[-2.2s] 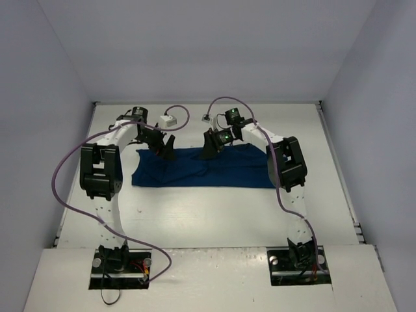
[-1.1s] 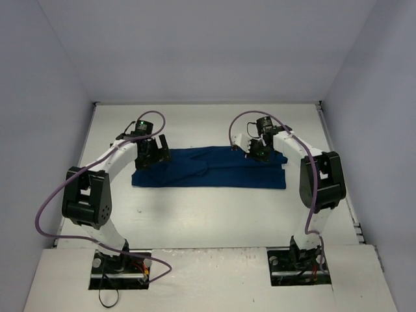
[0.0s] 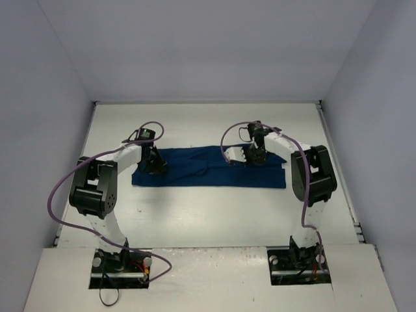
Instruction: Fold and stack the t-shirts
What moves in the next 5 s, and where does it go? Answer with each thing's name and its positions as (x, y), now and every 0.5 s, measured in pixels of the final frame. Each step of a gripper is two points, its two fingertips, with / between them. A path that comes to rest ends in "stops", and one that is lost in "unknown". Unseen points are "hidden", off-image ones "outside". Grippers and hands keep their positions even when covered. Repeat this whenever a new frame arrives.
dark blue t-shirt: (209, 168) (206, 167) (205, 174) (202, 176) (200, 173) (199, 170) (199, 169) (199, 169) (199, 172) (201, 180) (202, 188)
robot's left gripper: (164, 172)/(165, 172) (161, 161)/(162, 160) (171, 142)/(172, 141) (184, 135)/(185, 135) (190, 130)/(191, 131) (183, 125)/(199, 128) (178, 120)/(193, 131) (206, 191)/(206, 192) (216, 195)/(217, 197) (221, 225)/(220, 227) (218, 183)/(220, 209)
robot's right gripper: (252, 162)/(252, 161) (247, 169)/(246, 168) (221, 195)/(221, 194) (202, 200)/(202, 199) (194, 195)/(195, 195) (196, 187)/(197, 186) (238, 132)/(240, 132) (248, 142)/(249, 141) (256, 142)/(257, 142) (258, 144)/(259, 143) (257, 159)/(261, 152)

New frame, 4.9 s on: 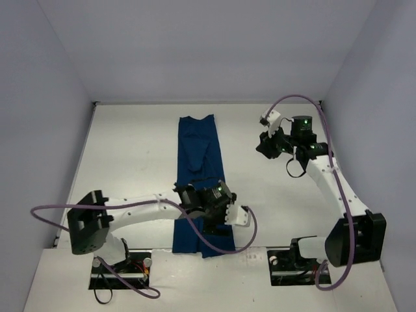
robot's left gripper: (221, 205)/(218, 229) (179, 196)/(173, 225) (182, 229)/(167, 241) (184, 238)/(173, 243) (181, 250)/(171, 252) (177, 250)/(168, 251) (183, 245)/(170, 247) (178, 245)/(167, 247) (180, 246)/(169, 248) (180, 245)/(178, 246) (180, 245)/(178, 245)
robot's right gripper: (256, 149)/(259, 145) (245, 218)/(241, 207) (241, 237)/(234, 232) (231, 238)/(223, 234) (229, 248)/(221, 246) (229, 248)/(218, 245) (229, 248)/(217, 245) (228, 244)/(214, 241) (228, 241)/(214, 237) (238, 242)/(225, 238) (227, 241)/(222, 240)

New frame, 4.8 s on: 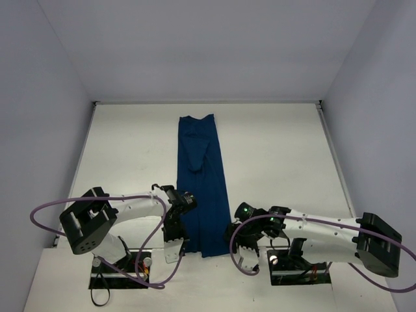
dark blue t-shirt: (202, 188) (201, 184) (200, 181) (200, 171) (200, 159) stops
robot's left gripper: (180, 245)/(178, 246) (183, 239)/(181, 240) (179, 234)/(178, 235) (185, 170)/(185, 172) (183, 151)/(183, 152) (168, 140)/(170, 145) (172, 134)/(177, 140) (205, 147)/(208, 147) (198, 128)/(204, 129) (181, 128)/(187, 138) (171, 190)/(167, 204)
robot's right gripper: (235, 242)/(224, 239) (226, 242)/(225, 241) (223, 227)/(222, 226) (212, 170)/(212, 168) (211, 158)/(212, 157) (222, 148)/(223, 146) (213, 147)/(214, 146) (215, 168)/(215, 168) (218, 189)/(218, 188) (223, 172)/(223, 166) (234, 195)/(230, 184)

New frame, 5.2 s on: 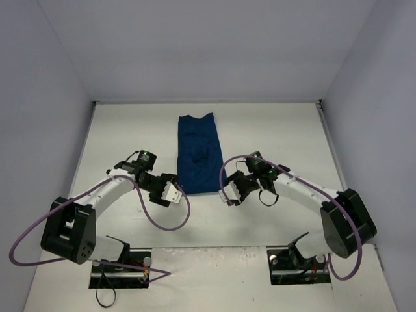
dark blue t-shirt: (200, 157) (200, 157) (200, 157) (197, 162) (194, 169) (190, 158) (191, 155) (194, 149) stops
robot's left gripper: (175, 187)/(170, 201) (183, 188)/(179, 198) (183, 188)/(181, 191) (178, 191)/(177, 194) (177, 174)/(177, 176) (180, 136)/(181, 137) (176, 137)/(177, 137) (176, 123)/(179, 126) (161, 112)/(176, 117) (192, 119)/(208, 119) (183, 141)/(205, 142)
robot's right gripper: (229, 194)/(224, 185) (222, 194)/(218, 189) (219, 190)/(218, 188) (219, 192)/(219, 190) (210, 163)/(209, 161) (199, 139)/(199, 138) (213, 144)/(213, 144) (212, 128)/(212, 127) (221, 132)/(227, 127) (247, 117)/(256, 108) (255, 148)/(266, 139)

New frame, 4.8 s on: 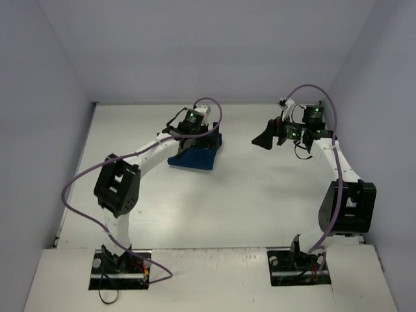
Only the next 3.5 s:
dark blue t-shirt: (195, 148) (195, 148) (193, 143) (156, 141) (127, 138) (124, 138) stops
robot's left gripper: (197, 142)/(217, 143) (182, 139)/(203, 142) (185, 143)/(204, 146) (146, 135)/(165, 141) (115, 130)/(133, 137) (115, 125)/(131, 136) (120, 99)/(141, 111) (143, 144)/(167, 150)
robot's right gripper: (252, 141)/(263, 132) (255, 150)/(266, 141) (256, 152)/(268, 143) (256, 153)/(268, 143) (256, 153)/(268, 144) (256, 153)/(268, 144) (261, 139)/(278, 131) (280, 148)/(305, 145)

